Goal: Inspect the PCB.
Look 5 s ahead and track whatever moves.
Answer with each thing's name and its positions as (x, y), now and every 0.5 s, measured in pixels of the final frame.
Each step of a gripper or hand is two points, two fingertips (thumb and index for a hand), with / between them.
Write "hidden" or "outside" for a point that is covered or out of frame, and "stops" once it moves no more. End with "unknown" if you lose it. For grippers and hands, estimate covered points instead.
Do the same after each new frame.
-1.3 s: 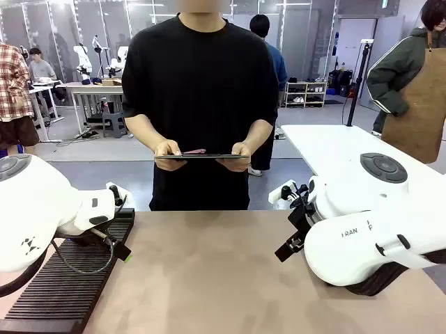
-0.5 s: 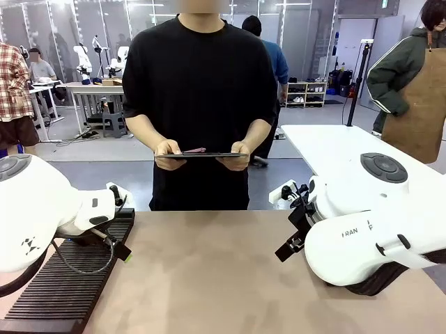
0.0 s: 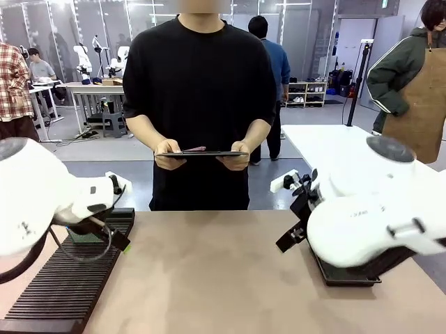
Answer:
robot's left gripper: (128, 248)/(106, 233) (81, 211)/(68, 209) outside outside outside outside (12, 190)/outside (35, 195)/(36, 164) (37, 195)/(38, 164) (43, 214)/(52, 187) (58, 230)/(69, 207)
robot's right gripper: (305, 232)/(281, 247) (353, 209)/(329, 212) (415, 219)/(401, 203) outside/(440, 187) stops

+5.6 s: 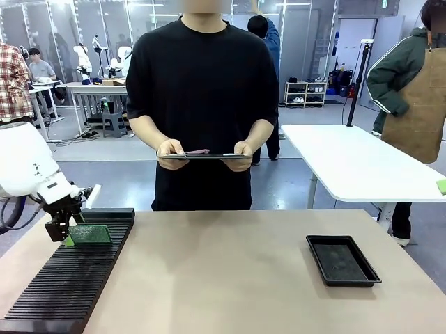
green circuit board: (89, 234) (89, 234) (89, 233) (84, 220) (82, 210) (103, 214) (115, 208) (123, 199) (128, 195) stops
clipboard with paper: (206, 157) (204, 157) (204, 157) (204, 156) (201, 158) (202, 158) (203, 158) (203, 159) (203, 161) (203, 161) (223, 163)
pink pen: (198, 152) (197, 152) (195, 152) (195, 152) (191, 155) (192, 154) (193, 156) (193, 158) (193, 159) (194, 160) (213, 162)
hand on the left: (182, 154)/(190, 161) (181, 154)/(189, 161) (180, 154)/(188, 161) (178, 153)/(185, 161) (173, 153)/(179, 163) (175, 153)/(180, 163) (176, 154)/(180, 165) (176, 155)/(179, 168) (176, 156)/(178, 169) (176, 157)/(179, 170) (148, 159)/(168, 165)
hand on the right: (237, 153)/(221, 160) (236, 154)/(220, 161) (236, 154)/(220, 161) (237, 153)/(222, 161) (224, 154)/(221, 165) (227, 153)/(221, 165) (230, 153)/(223, 166) (230, 153)/(225, 168) (230, 154)/(226, 169) (231, 154)/(229, 170) (247, 156)/(245, 172)
robot's left gripper: (72, 243)/(81, 226) (79, 242)/(83, 233) (79, 239)/(81, 237) (74, 229)/(74, 228) (68, 218)/(69, 217) (100, 226)/(100, 226) (123, 219)/(123, 220) (130, 205)/(131, 205) stops

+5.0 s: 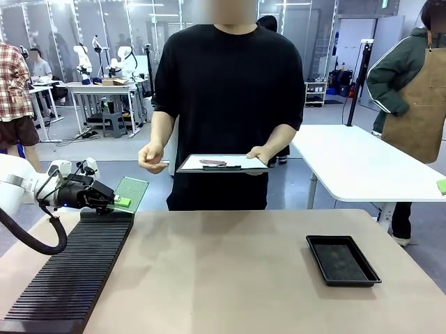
green circuit board: (128, 195) (128, 195) (128, 195) (128, 195) (128, 193) (143, 171) (155, 120) (205, 101) (220, 108) (224, 118) (223, 114)
clipboard with paper: (223, 163) (233, 153) (226, 154) (226, 155) (224, 156) (219, 159) (221, 160) (217, 154) stops
pink pen: (213, 162) (222, 150) (220, 152) (221, 153) (214, 154) (209, 158) (211, 160) (206, 153) stops
hand on the left: (148, 159)/(168, 165) (130, 175)/(148, 175) (127, 182)/(139, 178) (128, 182)/(139, 178) (128, 180)/(139, 177) (143, 159)/(149, 158) (151, 113)/(155, 119) (194, 92)/(197, 103) (207, 97)/(211, 108) (210, 107)/(215, 117) (206, 99)/(213, 110)
hand on the right: (247, 156)/(245, 172) (254, 150)/(243, 159) (247, 145)/(238, 161) (245, 145)/(237, 161) (245, 149)/(237, 165) (242, 151)/(240, 168) (244, 152)/(244, 170) (240, 148)/(236, 163) stops
robot's left gripper: (131, 204)/(131, 205) (131, 204)/(131, 205) (131, 204)/(131, 205) (131, 204)/(131, 205) (129, 199)/(131, 208) (124, 192)/(128, 206) (122, 190)/(126, 207) (122, 190)/(126, 207) (122, 190)/(126, 207) (122, 190)/(126, 207) (111, 176)/(117, 195)

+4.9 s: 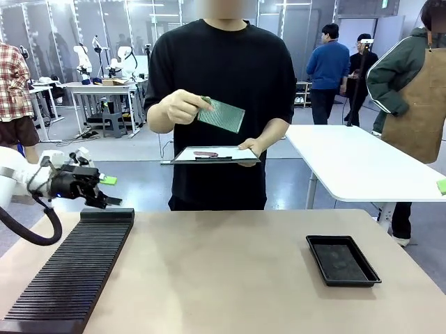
green circuit board: (222, 115) (228, 112) (226, 122) (232, 128) (250, 129) (261, 136) (258, 149) (249, 158) (243, 165) (247, 162) (249, 161)
clipboard with paper: (217, 154) (220, 155) (224, 155) (228, 155) (236, 156) (238, 162) (235, 168) (231, 170) (228, 171) (233, 169) (235, 169)
pink pen: (206, 154) (210, 155) (214, 155) (218, 155) (226, 155) (230, 161) (228, 168) (223, 170) (221, 171) (225, 169) (226, 169)
hand on the left: (205, 98)/(212, 109) (212, 104)/(217, 115) (209, 117)/(217, 125) (218, 125)/(223, 132) (232, 124)/(238, 131) (247, 132)/(249, 139) (251, 145)/(248, 153) (239, 154)/(239, 164) (231, 161)/(232, 173) (235, 158)/(236, 170) (238, 155)/(238, 169)
hand on the right: (240, 147)/(237, 164) (242, 146)/(242, 164) (245, 146)/(245, 164) (250, 147)/(249, 165) (257, 149)/(255, 165) (257, 153)/(254, 168) (253, 157)/(250, 171) (250, 160)/(248, 174) (249, 161)/(248, 176) (255, 159)/(253, 174) (259, 157)/(256, 175)
robot's left gripper: (118, 184)/(123, 202) (35, 154)/(51, 179) outside outside outside stops
robot's right gripper: outside/(439, 189) outside/(439, 189) outside/(439, 189) outside/(439, 189) outside/(439, 189) outside/(439, 189) outside/(439, 189) outside/(439, 189) outside/(438, 189) (410, 208)/(393, 172) (349, 184)/(334, 144)

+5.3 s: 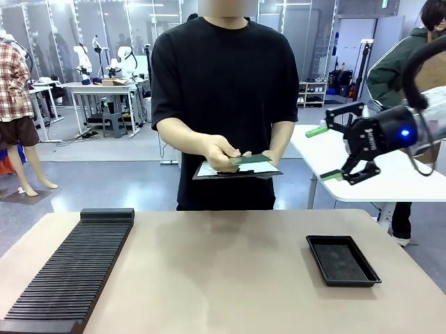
clipboard with paper: (236, 168) (237, 168) (237, 168) (238, 168) (237, 168) (237, 168) (237, 169) (233, 170) (231, 172) (229, 174) (228, 175)
pink pen: (227, 168) (229, 168) (229, 168) (229, 168) (229, 168) (229, 168) (229, 169) (225, 170) (222, 173) (220, 176) (219, 177)
hand on the left: (239, 154)/(238, 168) (242, 153)/(240, 168) (242, 154)/(240, 169) (242, 153)/(240, 168) (242, 153)/(240, 168) (243, 153)/(239, 169) (243, 154)/(240, 170) (244, 154)/(239, 170) (240, 152)/(239, 172) (231, 148)/(241, 173) (219, 148)/(232, 172)
hand on the right: (261, 156)/(256, 175) (263, 154)/(258, 175) (264, 154)/(259, 175) (265, 154)/(259, 175) (265, 154)/(259, 175) (264, 154)/(258, 175) (261, 154)/(256, 175) (256, 153)/(252, 174) (252, 153)/(250, 174) (248, 154)/(248, 175) (246, 154)/(246, 175)
robot's right gripper: (318, 177)/(305, 138) (269, 175)/(259, 136) (248, 173)/(240, 141) (238, 162)/(237, 151) (237, 163)/(236, 159) (237, 165)/(237, 163) stops

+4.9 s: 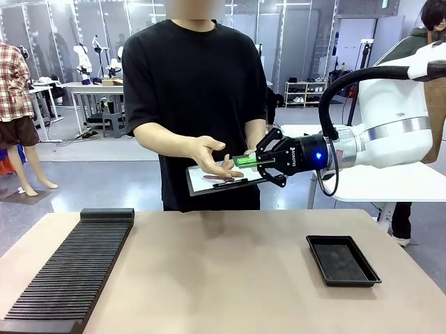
green circuit board: (254, 161) (254, 161) (271, 167) (302, 186) (318, 209) (334, 233) (334, 243) (337, 244) (337, 249) (337, 254) (340, 264)
clipboard with paper: (228, 176) (226, 172) (220, 169) (212, 162) (201, 155) (190, 148) (195, 154) (187, 147) (197, 150) (208, 153) (222, 154)
pink pen: (219, 178) (217, 175) (211, 168) (207, 155) (203, 141) (200, 127) (190, 129) (190, 123) (187, 126) (185, 129) (191, 132)
hand on the left: (224, 145)/(242, 175) (209, 161)/(215, 170) (210, 167)/(219, 169) (207, 155)/(214, 158) (205, 140)/(208, 147) (203, 125)/(202, 136) (193, 124)/(192, 134) (193, 120)/(192, 133) (191, 122)/(189, 134) (188, 124)/(186, 135) (194, 126)/(193, 138)
hand on the right: (245, 154)/(246, 175) (249, 155)/(246, 174) (247, 155)/(242, 170) (236, 153)/(233, 163) (225, 148)/(219, 157) (213, 143)/(205, 151) (215, 145)/(213, 154) (213, 142)/(206, 150) (221, 144)/(217, 154) (229, 147)/(228, 158) (242, 147)/(242, 159)
robot's right gripper: (238, 165)/(238, 163) (238, 165)/(238, 163) (252, 170)/(251, 169) (305, 203)/(304, 202) (326, 230)/(325, 229) (326, 248)/(326, 248) (327, 259)/(326, 258) (330, 261)/(325, 258) (343, 265)/(320, 250) (345, 260)/(320, 246) (356, 254)/(327, 240)

